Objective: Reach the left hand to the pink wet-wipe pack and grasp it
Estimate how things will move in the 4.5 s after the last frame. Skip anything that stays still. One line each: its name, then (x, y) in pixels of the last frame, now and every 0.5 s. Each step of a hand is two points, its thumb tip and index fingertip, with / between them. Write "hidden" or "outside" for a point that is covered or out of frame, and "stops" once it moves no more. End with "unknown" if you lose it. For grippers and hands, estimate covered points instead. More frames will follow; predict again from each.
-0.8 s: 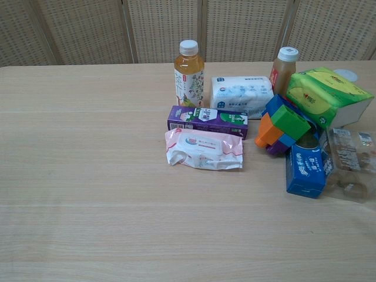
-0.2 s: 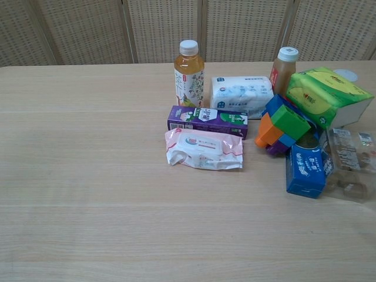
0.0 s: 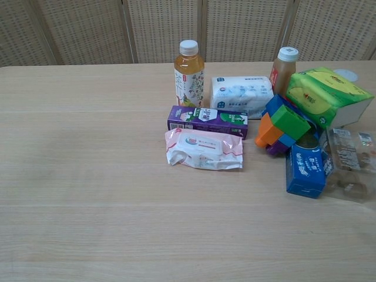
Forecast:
pink wet-wipe pack: (204, 149) (204, 149) (204, 149) (204, 153) (202, 164) (196, 170) (195, 171) (188, 166) (177, 133) (130, 19)
five-fingered robot hand: outside (103, 139)/(147, 86) (150, 157)/(189, 112) (183, 176)/(219, 136) (176, 190)/(215, 149) (172, 180)/(211, 136) (183, 186)/(215, 149) (186, 181)/(209, 150) (179, 146)/(196, 115) (140, 27)/(154, 0)

